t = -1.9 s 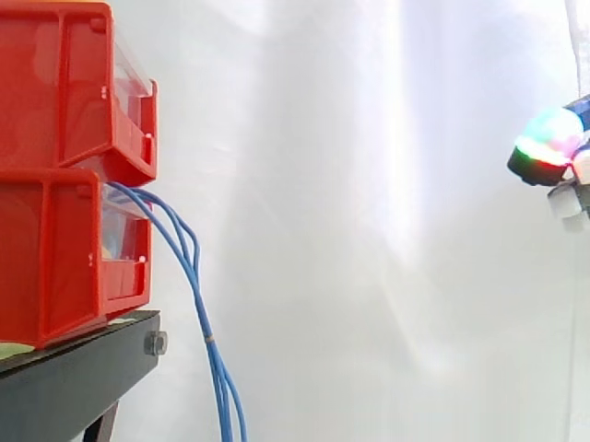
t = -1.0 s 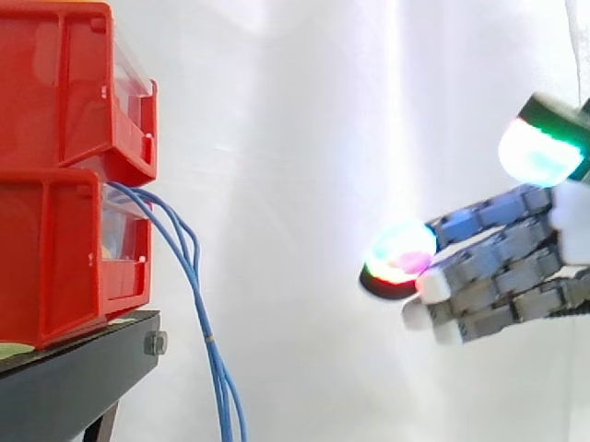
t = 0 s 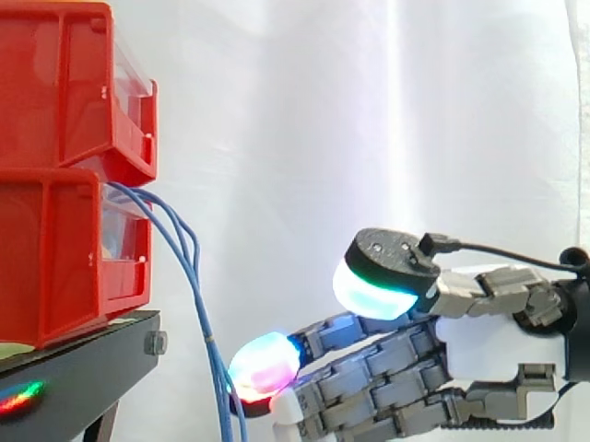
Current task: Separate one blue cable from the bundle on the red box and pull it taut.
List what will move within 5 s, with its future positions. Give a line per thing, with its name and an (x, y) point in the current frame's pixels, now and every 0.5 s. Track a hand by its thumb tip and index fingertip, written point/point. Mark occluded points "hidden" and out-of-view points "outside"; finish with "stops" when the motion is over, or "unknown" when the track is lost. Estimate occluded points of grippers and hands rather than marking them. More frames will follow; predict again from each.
blue cable with tan band: (202, 304) (202, 304) (199, 303) (215, 295) (253, 273) (274, 237) (299, 188) (332, 164) (331, 162) (334, 153) (330, 153)
blue cable: (197, 295) (197, 295) (195, 295) (211, 288) (245, 265) (266, 230) (290, 181) (319, 155) (324, 155) (324, 145) (323, 146)
blue cable: (200, 302) (200, 302) (198, 301) (216, 297) (257, 276) (281, 241) (307, 185) (345, 153) (344, 157) (346, 144) (343, 147)
five-fingered robot hand: (348, 293)/(242, 376) (316, 359)/(211, 423) (295, 387)/(201, 440) (307, 365)/(225, 440) (322, 285)/(248, 378) (315, 217)/(240, 286) (308, 146)/(235, 194) (313, 98)/(256, 150) (313, 120)/(274, 144) (320, 95)/(270, 132) (314, 101)/(273, 134)

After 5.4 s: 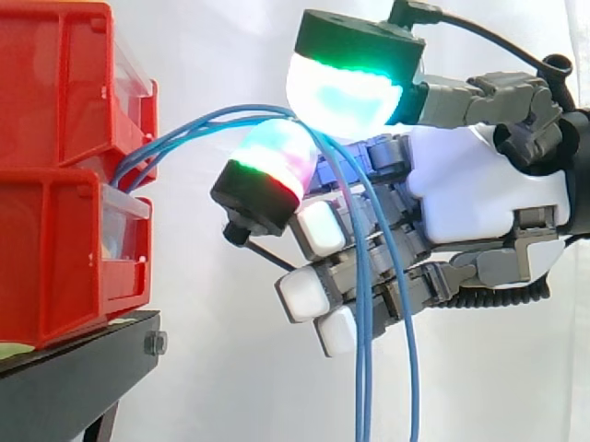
blue cable with tan band: (326, 153) (326, 152) (325, 151) (337, 150) (337, 153) (326, 160) (338, 159) (336, 160) stops
blue cable: (341, 150) (340, 150) (339, 150) (340, 147) (345, 154) (336, 160) (343, 158) (339, 159) stops
five-fingered robot hand: (309, 106)/(275, 136) (313, 109)/(274, 134) (317, 113)/(272, 132) (328, 105)/(270, 134) (309, 101)/(279, 134) (334, 144)/(270, 136) (319, 116)/(279, 138) (319, 119)/(279, 140) (324, 122)/(275, 141) (320, 118)/(275, 142) (311, 117)/(276, 143)

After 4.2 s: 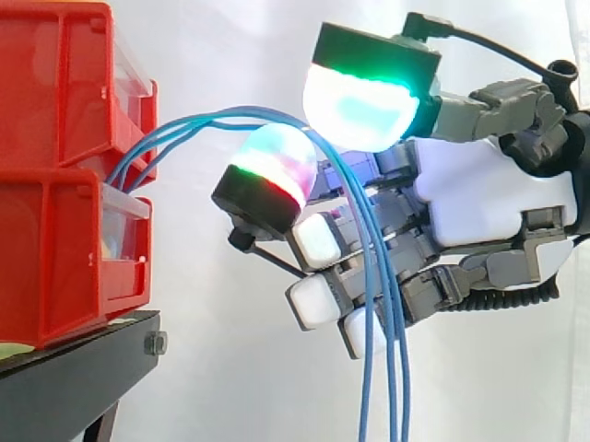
blue cable with tan band: (336, 161) (336, 163) (336, 164) (336, 166) (336, 167) (336, 169) (336, 170) (336, 173) (336, 175) (335, 172) (354, 168)
blue cable: (328, 155) (328, 156) (328, 158) (327, 159) (327, 161) (326, 163) (325, 165) (325, 164) (325, 164) (324, 160) (343, 161)
blue cable: (339, 160) (339, 161) (338, 163) (337, 164) (338, 166) (338, 168) (338, 170) (338, 172) (338, 173) (336, 168) (357, 167)
five-fingered robot hand: (324, 118)/(275, 141) (316, 117)/(276, 142) (308, 117)/(277, 144) (300, 116)/(277, 146) (311, 119)/(275, 146) (323, 122)/(273, 147) (335, 125)/(271, 148) (321, 126)/(273, 151) (307, 127)/(276, 153) (330, 118)/(274, 150) (299, 120)/(289, 152)

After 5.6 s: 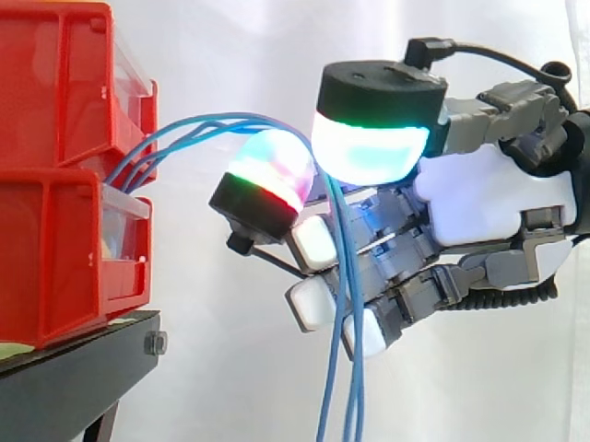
blue cable with tan band: (325, 175) (355, 163) (359, 161) (356, 156) (352, 162) (352, 172) (344, 192) (330, 215) (322, 222) stops
blue cable: (319, 165) (343, 153) (344, 151) (342, 141) (339, 138) (339, 145) (332, 171) (320, 205) (304, 221) (254, 252) (197, 285)
blue cable: (327, 171) (359, 161) (361, 156) (363, 151) (357, 151) (352, 156) (345, 180) (326, 217) (285, 255) (260, 263) (239, 265)
five-fingered robot hand: (332, 158)/(270, 146) (297, 102)/(289, 142) (313, 105)/(299, 141) (325, 105)/(302, 131) (306, 81)/(303, 127) (298, 88)/(304, 135) (296, 124)/(300, 167) (293, 164)/(293, 207) (310, 208)/(282, 223) (313, 210)/(285, 225) (313, 203)/(291, 224)

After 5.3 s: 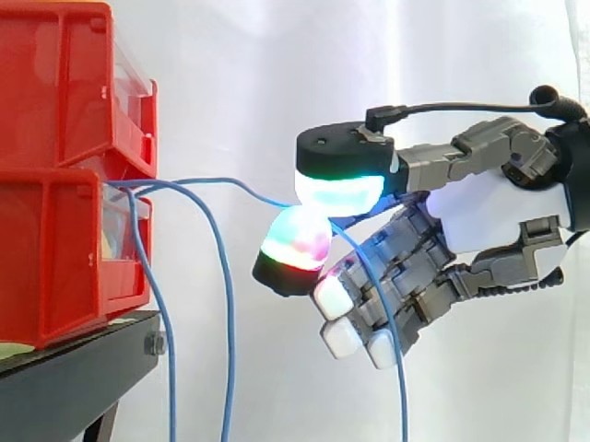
blue cable with tan band: (324, 222) (330, 229) (335, 237) (340, 244) (326, 210) (313, 217) (332, 182) (344, 169) (331, 171) (338, 170) (360, 168)
five-fingered robot hand: (313, 198)/(295, 224) (326, 223)/(313, 248) (340, 249)/(330, 272) (353, 274)/(348, 296) (315, 244)/(311, 263) (305, 261)/(300, 262) (314, 215)/(304, 216) (328, 186)/(318, 190) (320, 185)/(304, 190) (333, 184)/(310, 195) (359, 177)/(332, 196)

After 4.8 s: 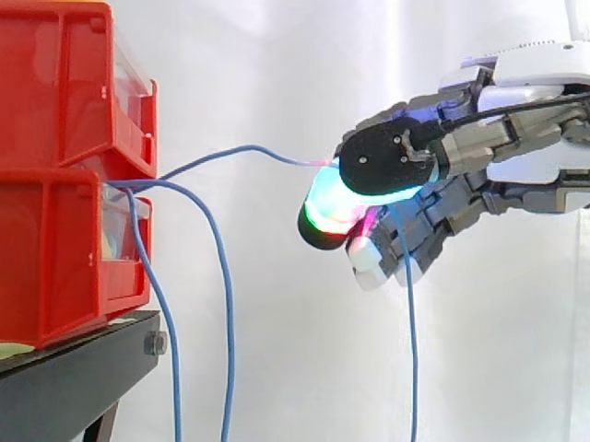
blue cable with tan band: (353, 168) (370, 168) (387, 168) (401, 167) (405, 167) (409, 166) (414, 165) (425, 161) (424, 157) stops
five-fingered robot hand: (352, 182)/(324, 198) (370, 170)/(343, 194) (388, 157)/(361, 190) (403, 147)/(377, 186) (404, 148)/(381, 182) (404, 149)/(384, 178) (405, 147)/(387, 173) (406, 138)/(388, 163) (403, 132)/(385, 157) stops

